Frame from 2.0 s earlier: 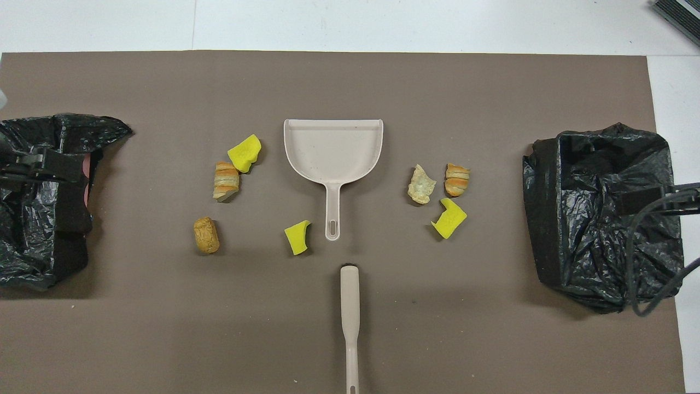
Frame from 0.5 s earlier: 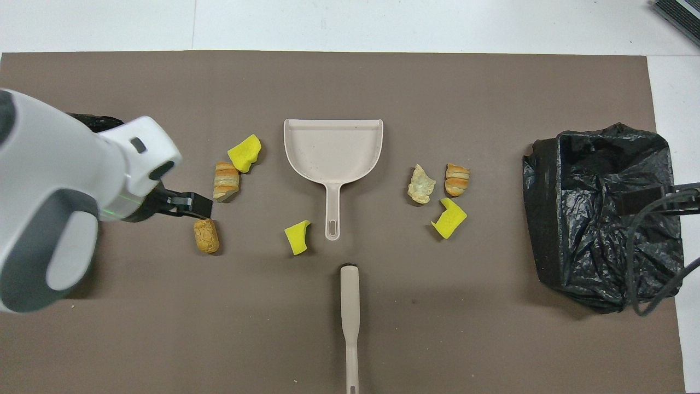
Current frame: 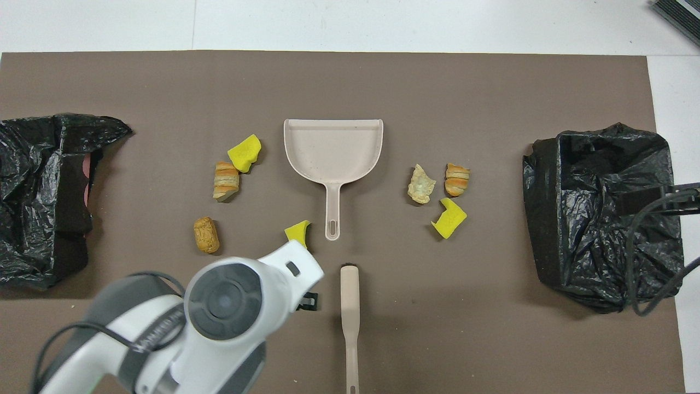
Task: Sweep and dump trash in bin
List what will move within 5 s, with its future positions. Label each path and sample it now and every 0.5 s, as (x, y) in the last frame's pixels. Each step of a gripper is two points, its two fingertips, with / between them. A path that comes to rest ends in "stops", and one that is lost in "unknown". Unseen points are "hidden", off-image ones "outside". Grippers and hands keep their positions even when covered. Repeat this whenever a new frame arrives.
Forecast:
beige dustpan: (334, 160) (334, 160) (334, 160) (334, 160) (334, 160) (334, 160) (334, 160) (334, 160) (335, 154) (349, 167) (375, 206)
beige hand brush: (350, 326) (350, 326) (347, 328) (333, 335) (270, 325) (196, 282) (139, 241) (106, 233) (109, 234) stops
robot's left gripper: (300, 294)/(253, 290) (369, 342)/(326, 339) (366, 351)/(335, 348) (338, 367)/(326, 366) (274, 354)/(260, 355) (205, 306)/(191, 308) (150, 265)/(136, 268) (118, 258)/(105, 261) stops
robot's right gripper: (686, 205)/(622, 207) (686, 206)/(622, 208) (674, 211)/(612, 215) (673, 211)/(611, 215) (608, 203)/(549, 205) (438, 198)/(390, 194) (360, 218)/(318, 216) (358, 213)/(320, 214) (344, 216)/(330, 216) (389, 187)/(375, 192) (457, 223)/(449, 237)

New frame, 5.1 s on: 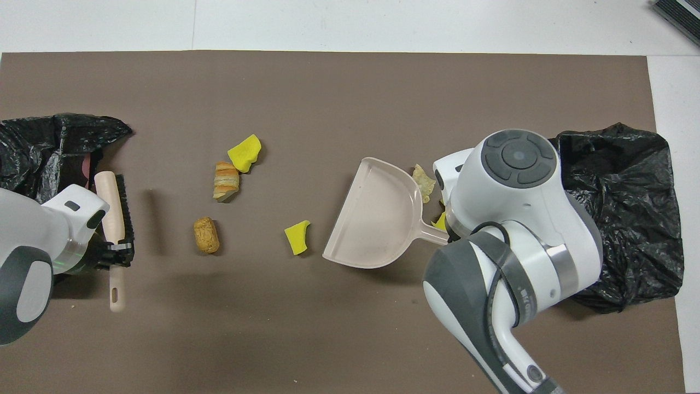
beige dustpan: (382, 217) (361, 243) (345, 239) (345, 239) (345, 239) (345, 239) (348, 246) (355, 257) (354, 258) (354, 258) (353, 251)
beige hand brush: (113, 235) (149, 226) (198, 217) (251, 243) (288, 263) (281, 270) (268, 292) (287, 325) (296, 324) (312, 315) (292, 303)
yellow sponge piece: (244, 152) (244, 152) (244, 152) (261, 154) stops
striped croissant piece: (225, 182) (225, 182) (226, 181) (284, 215) (340, 242) (343, 238) (345, 244) (350, 253) (351, 253) (357, 246) (358, 238)
brown bread nugget: (206, 235) (206, 235) (217, 236) (261, 269) (287, 291) (288, 291) (288, 291) hidden (300, 287) (342, 286) (348, 280)
yellow sponge piece: (296, 236) (296, 236) (295, 235) (304, 244) (346, 266) (345, 263) (351, 269) (358, 278) (358, 278) (361, 270) (357, 262)
robot's left gripper: (124, 260)/(111, 263) (160, 246)/(148, 248) (200, 239)/(189, 237) (243, 265)/(233, 261) (287, 298)/(278, 292) (277, 287)/(266, 284) (275, 310)/(263, 315) (309, 338)/(301, 348) (315, 336)/(306, 343) (323, 343)/(312, 343) (305, 333)/(293, 332)
robot's right gripper: (458, 234)/(452, 249) (431, 253)/(428, 267) (414, 255)/(409, 269) (413, 255)/(408, 268) (413, 255)/(408, 268) (413, 255)/(408, 268) (418, 249)/(417, 263) (423, 250)/(423, 264) stops

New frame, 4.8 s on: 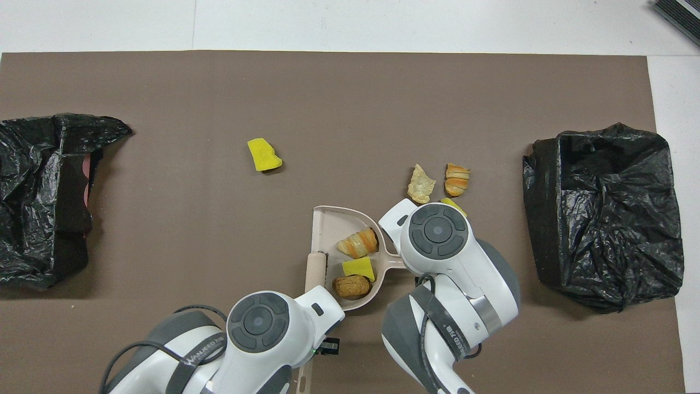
beige dustpan: (354, 258) (350, 234) (332, 212) (325, 203) (325, 201) (325, 201) (325, 201) (326, 202) (329, 201) (335, 201) (332, 220)
beige hand brush: (310, 321) (253, 263) (203, 220) (202, 189) (248, 211) (270, 224) (275, 233) (264, 243) (242, 255) (228, 269) (243, 274)
yellow sponge piece: (264, 154) (264, 154) (264, 154) (264, 154) (284, 170) (300, 175) (313, 185) (303, 192) (287, 197) (291, 203) (289, 226)
striped croissant piece: (357, 243) (361, 226) (345, 205) (339, 198) (339, 197) (339, 197) (340, 197) (341, 197) (343, 197) (349, 197) (343, 211)
brown bread nugget: (351, 287) (342, 264) (324, 241) (315, 232) (314, 230) (314, 230) (314, 230) (315, 230) (318, 229) (324, 229) (325, 249)
yellow sponge piece: (359, 268) (354, 250) (337, 228) (329, 220) (328, 219) (328, 219) (328, 219) (329, 219) (332, 218) (339, 218) (338, 234)
robot's left gripper: (317, 348)/(305, 347) (263, 289)/(251, 291) (209, 247)/(197, 247) (200, 213)/(190, 211) (244, 235)/(235, 230) (256, 249)/(247, 242) (257, 256)/(248, 249) (259, 266)/(250, 259) (243, 281)/(230, 278) (234, 293)/(221, 294) (249, 295)/(237, 297)
robot's right gripper: (422, 254)/(421, 268) (419, 253)/(414, 266) (400, 234)/(394, 247) (390, 232)/(383, 244) (388, 234)/(380, 245) (388, 234)/(380, 245) (388, 234)/(381, 246) (388, 234)/(381, 246) (391, 235)/(383, 247) (398, 231)/(390, 243) (400, 236)/(396, 249)

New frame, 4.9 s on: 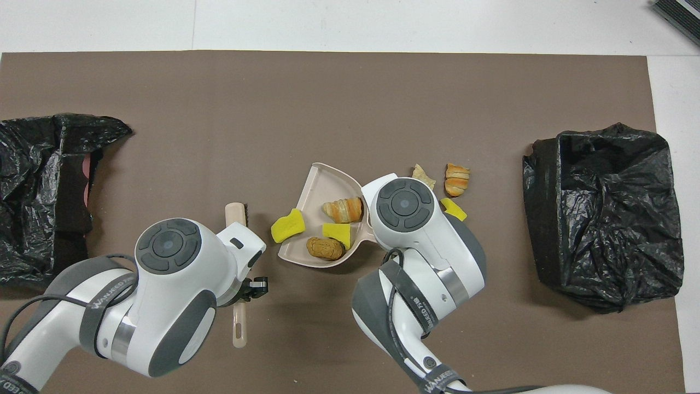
beige dustpan: (331, 219) (332, 224) (332, 224) (332, 224) (332, 224) (333, 224) (340, 223) (398, 198) (517, 163) (633, 177) (657, 207)
beige hand brush: (237, 271) (271, 287) (295, 299) (267, 281) (290, 287) (288, 279) (279, 278) (284, 307) (309, 318) (318, 318) (318, 315)
yellow sponge piece: (288, 225) (293, 230) (289, 233) (290, 232) (315, 230) (317, 229) (314, 226) (370, 201) (482, 165) (596, 182) (606, 218)
striped croissant piece: (343, 210) (343, 214) (343, 214) (343, 214) (344, 214) (345, 213) (350, 211) (411, 187) (527, 154) (646, 166) (646, 192)
brown bread nugget: (325, 248) (326, 254) (326, 254) (326, 254) (332, 251) (334, 251) (338, 249) (398, 227) (508, 198) (624, 213) (641, 244)
yellow sponge piece: (338, 233) (338, 239) (338, 239) (338, 239) (342, 236) (344, 235) (349, 233) (411, 211) (525, 181) (642, 194) (659, 216)
robot's left gripper: (247, 294)/(234, 295) (274, 309)/(262, 309) (301, 329)/(290, 326) (264, 300)/(253, 299) (292, 313)/(280, 311) (289, 300)/(278, 298) (283, 302)/(271, 301) (292, 332)/(280, 334) (319, 340)/(307, 342) (327, 342)/(316, 344) (327, 315)/(293, 322)
robot's right gripper: (400, 235)/(396, 248) (401, 238)/(397, 251) (401, 238)/(397, 251) (401, 238)/(397, 251) (401, 238)/(397, 252) (401, 238)/(397, 252) (403, 237)/(399, 250) (478, 217)/(473, 231) (608, 196)/(601, 210) outside outside

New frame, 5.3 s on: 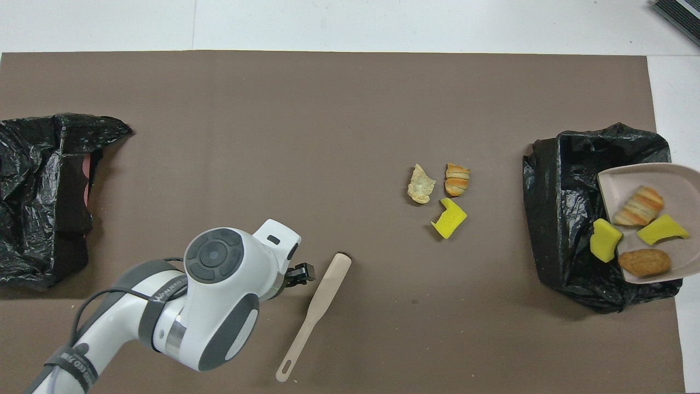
beige dustpan: (664, 223) (672, 224) (677, 223) (675, 218) (622, 193) (510, 163) (424, 135) (356, 129) (320, 137) (314, 141) (314, 142)
striped croissant piece: (639, 207) (607, 213) (603, 213) (603, 213) hidden hidden (603, 213) stops
brown bread nugget: (644, 262) (618, 258) stops
yellow sponge piece: (663, 229) (663, 229) (650, 230) (634, 232) hidden hidden (639, 223) stops
robot's left gripper: (304, 280)/(264, 290) (243, 227)/(203, 238) (156, 193)/(111, 201) (106, 195)/(52, 198) (92, 192)/(35, 193) (86, 198)/(28, 195) (79, 201)/(20, 197) stops
robot's right gripper: outside outside outside outside outside (590, 216)/(576, 230) (452, 207)/(435, 211) (358, 187)/(343, 185) (316, 202)/(302, 201) (323, 198)/(292, 196) (342, 236)/(295, 236)

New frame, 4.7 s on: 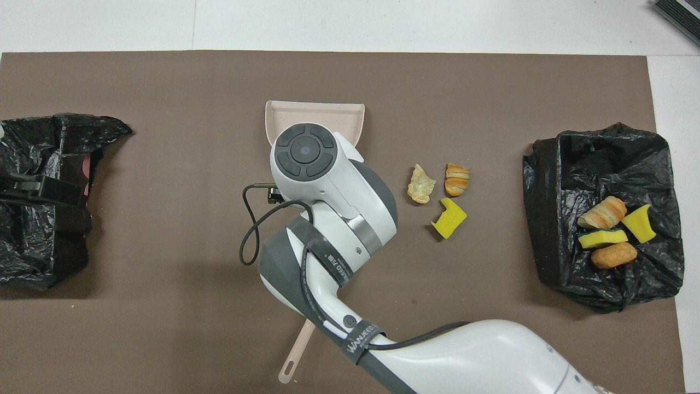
beige dustpan: (314, 142) (314, 142) (314, 142) (314, 142) (314, 142) (314, 142) (314, 142) (304, 138) (289, 143) (301, 170) (327, 203)
beige hand brush: (317, 313) (317, 313) (317, 313) (317, 313) (317, 313) (314, 312) (339, 305) (409, 277) (482, 240) (489, 228) (439, 236)
pale pastry scrap: (421, 185) (421, 185) (421, 185) (421, 185) (421, 185) (421, 185) (421, 185) (421, 185) (421, 185) (419, 185) (394, 193)
small striped croissant piece: (457, 180) (457, 180) (457, 180) (457, 180) (457, 180) (457, 180) (457, 180) (457, 180) (457, 180) (447, 181) (412, 186)
yellow sponge piece: (450, 218) (450, 218) (450, 218) (450, 218) (450, 218) (450, 218) (450, 218) (450, 218) (450, 218) (445, 219) (414, 230)
robot's left gripper: (79, 201)/(20, 197) (79, 201)/(20, 197) (138, 196)/(82, 185) (246, 189)/(198, 178) (311, 188)/(269, 179) (323, 193)/(286, 185) (313, 195)/(300, 192) (283, 188)/(269, 183) (241, 189)/(231, 179) (232, 193)/(226, 180) (271, 225)/(270, 211)
robot's right gripper: (334, 204)/(290, 202) (333, 272)/(286, 270) (331, 328)/(291, 317) (327, 342)/(287, 331) (319, 340)/(288, 332) (311, 335)/(300, 332) (337, 336)/(325, 334) (413, 310)/(400, 308) (515, 253)/(502, 255) (510, 249)/(498, 252) (449, 260)/(438, 262)

